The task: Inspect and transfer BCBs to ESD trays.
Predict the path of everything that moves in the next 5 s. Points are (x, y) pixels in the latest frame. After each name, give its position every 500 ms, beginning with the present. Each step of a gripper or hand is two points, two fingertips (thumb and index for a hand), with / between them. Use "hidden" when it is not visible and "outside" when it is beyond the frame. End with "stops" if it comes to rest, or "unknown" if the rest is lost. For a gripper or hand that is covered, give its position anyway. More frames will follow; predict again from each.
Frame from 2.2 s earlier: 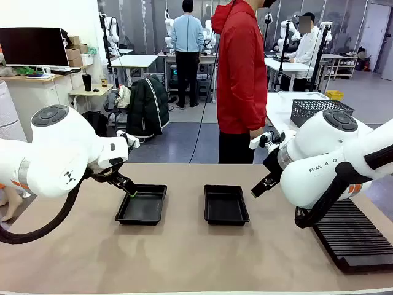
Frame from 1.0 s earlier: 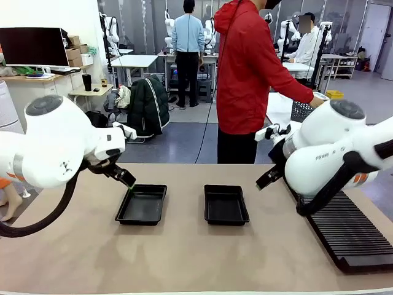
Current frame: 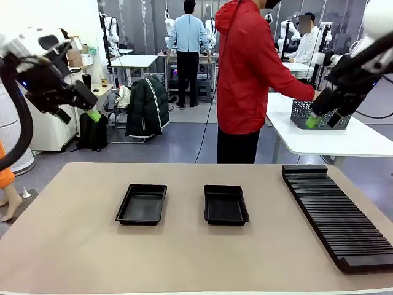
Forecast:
green perforated circuit board: hidden hidden (304, 68) (305, 70) (307, 74) (308, 76) (305, 75) (303, 79) stops
hand on the left: (325, 99)/(329, 103) (316, 82)/(320, 86) (308, 65)/(310, 68) (302, 68)/(304, 72) (290, 78)/(292, 81) (287, 79)/(289, 82) (296, 73)/(298, 76) (302, 76)/(304, 79) (305, 76)/(307, 79) stops
hand on the right: outside outside (298, 64)/(303, 63) (301, 66)/(309, 63) (302, 73)/(313, 68) (299, 76)/(312, 69) (297, 74)/(307, 69) (296, 75)/(302, 74) stops
robot's left gripper: (96, 119)/(69, 121) (89, 96)/(63, 106) (80, 77)/(54, 93) (79, 73)/(52, 89) stops
robot's right gripper: (330, 125)/(310, 125) (353, 104)/(331, 93) (372, 92)/(349, 75) (373, 91)/(351, 72) (373, 91)/(351, 72) (373, 89)/(352, 70) (379, 84)/(357, 65) (381, 83)/(358, 63) (382, 82)/(359, 63) (385, 82)/(362, 63) (387, 84)/(364, 64)

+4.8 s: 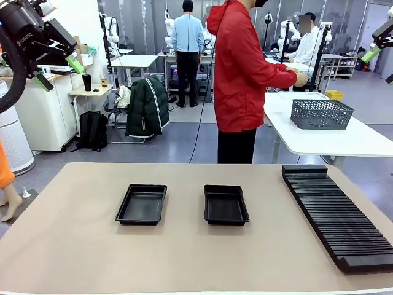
green perforated circuit board: (304, 78) (304, 79) (304, 80) (307, 75) (311, 70) (309, 72) (308, 71) (300, 74) (289, 80) (285, 90) (294, 109)
hand on the left: (306, 76)/(308, 79) (307, 75)/(309, 80) (309, 76)/(310, 81) (309, 74)/(311, 79) (310, 71)/(311, 75) (308, 72)/(309, 76) (308, 72)/(308, 76) (301, 74)/(301, 79) (290, 78)/(291, 84) (267, 94)/(267, 100) (225, 129)/(224, 135)
hand on the right: (296, 74)/(302, 74) (296, 74)/(301, 74) (294, 73)/(300, 73) (293, 73)/(298, 73) outside outside outside outside outside (286, 84)/(290, 86) (296, 103)/(301, 107)
robot's right gripper: (386, 83)/(363, 63) (391, 85)/(368, 64) outside/(372, 65) outside/(372, 66) outside/(372, 66) outside/(372, 59) outside/(375, 54) outside/(376, 49) outside/(381, 46) stops

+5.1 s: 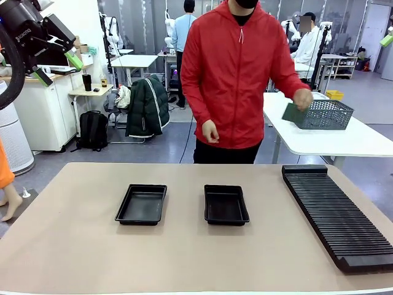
green perforated circuit board: (295, 113) (321, 160) (327, 193) stops
hand on the left: (217, 136)/(215, 142) (207, 146)/(204, 150) (204, 149)/(202, 154) (200, 150)/(198, 155) (200, 151)/(198, 156) (216, 148)/(213, 153) (232, 146)/(229, 151) (279, 106)/(278, 111) (301, 91)/(301, 95) (319, 109)/(323, 112) (320, 110)/(324, 113)
hand on the right: (298, 107)/(303, 111) (321, 149)/(326, 155) (326, 182)/(333, 187) (315, 163)/(322, 169) (290, 133)/(293, 139) (271, 128)/(273, 133) (253, 124)/(254, 127) outside outside outside outside
robot's right gripper: outside/(382, 47) outside/(382, 47) outside/(382, 47) outside/(382, 47) outside/(382, 47) outside/(380, 48) (376, 86)/(362, 75) (355, 112)/(353, 115) (345, 138)/(352, 150) (338, 159)/(346, 175) (335, 174)/(343, 192)

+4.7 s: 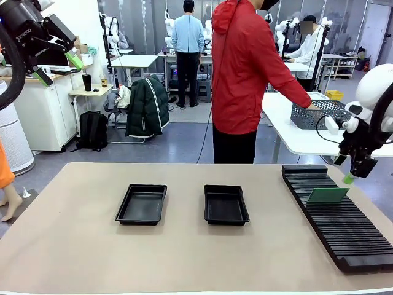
green perforated circuit board: (328, 195) (328, 195) (328, 195) (328, 195) (328, 195) (328, 195) (328, 195) (328, 195) (328, 193) (331, 187) (333, 181)
green perforated circuit board: hidden hidden hidden (306, 64) (305, 68) (311, 76) (314, 81) (311, 81) (309, 81) (307, 79) (306, 77)
hand on the left: (317, 111)/(321, 114) (322, 109)/(326, 112) (319, 79)/(322, 82) (313, 61)/(316, 65) (309, 63)/(313, 68) (301, 74)/(302, 78) (299, 79)/(300, 84) (305, 77)/(307, 81) (308, 76)/(309, 80) stops
hand on the right: outside outside outside (296, 62)/(304, 59) (298, 64)/(308, 61) (303, 75)/(316, 71) (306, 81)/(319, 76) (304, 78)/(313, 74) (302, 76)/(308, 74) (300, 75)/(306, 73) (299, 74)/(304, 73)
robot's right gripper: (337, 166)/(345, 183) (333, 177)/(341, 196) (330, 184)/(339, 203) (330, 184)/(339, 203) (330, 184)/(339, 202) (327, 183)/(335, 200) (328, 186)/(336, 199) (329, 190)/(333, 198) (330, 192)/(331, 195) (330, 192)/(330, 193) (332, 186)/(332, 186)

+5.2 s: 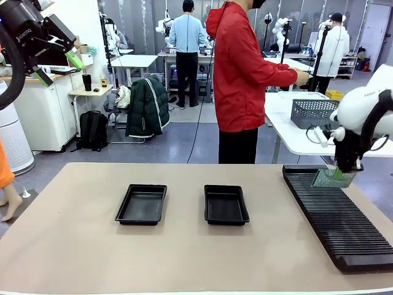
green perforated circuit board: (334, 178) (352, 154) (361, 138) (366, 128) (363, 130) (353, 138) (342, 147) (325, 157) (281, 171) (241, 176) (205, 180)
green perforated circuit board: (305, 77) (305, 77) (306, 80) (307, 79) (307, 75) (303, 73) (299, 71) (296, 69) hidden hidden hidden
hand on the left: (308, 74)/(309, 78) (306, 74)/(308, 77) (305, 78)/(306, 84) (307, 77)/(309, 83) (309, 74)/(309, 79) (304, 73)/(305, 78) (298, 71)/(301, 77) (291, 75)/(295, 81) (276, 97)/(278, 103) (259, 120)/(259, 125) (250, 131)/(248, 136)
hand on the right: (298, 74)/(303, 73) (297, 74)/(303, 73) (294, 74)/(299, 74) (290, 73)/(296, 73) outside outside outside (290, 74)/(296, 71) (300, 90)/(304, 91) outside outside
robot's right gripper: (337, 176)/(337, 176) (354, 152)/(355, 152) (364, 133)/(364, 133) (369, 125)/(369, 125) (368, 125)/(369, 125) (368, 125)/(368, 126) (354, 139)/(354, 139) (326, 156)/(326, 156) (282, 171)/(281, 171) (243, 173)/(243, 172) (209, 178)/(209, 177)

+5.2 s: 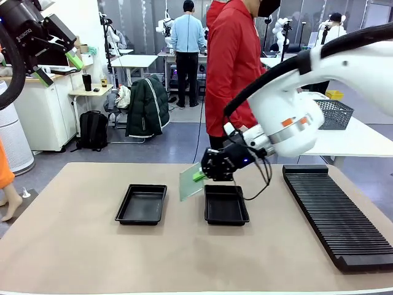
green perforated circuit board: (192, 182) (168, 188) (145, 195) (143, 199) (141, 202) (139, 206) (139, 206) (141, 207) (145, 209) (151, 210) (151, 210)
black plastic tray: (142, 204) (142, 204) (142, 204) (142, 204) (142, 204) (142, 204) (142, 204) (142, 204) (144, 204) (151, 205) (151, 205)
hand on the left: (249, 132)/(247, 138) outside outside outside outside outside outside outside (308, 62)/(311, 66) outside outside
robot's right gripper: (195, 180)/(195, 179) (166, 185)/(166, 185) (149, 192)/(148, 192) (142, 196)/(142, 195) (143, 203)/(142, 203) (143, 203)/(142, 203) (144, 205)/(141, 202) (148, 204)/(136, 195) (163, 203)/(140, 197) (167, 181)/(142, 177) (176, 177)/(150, 175)

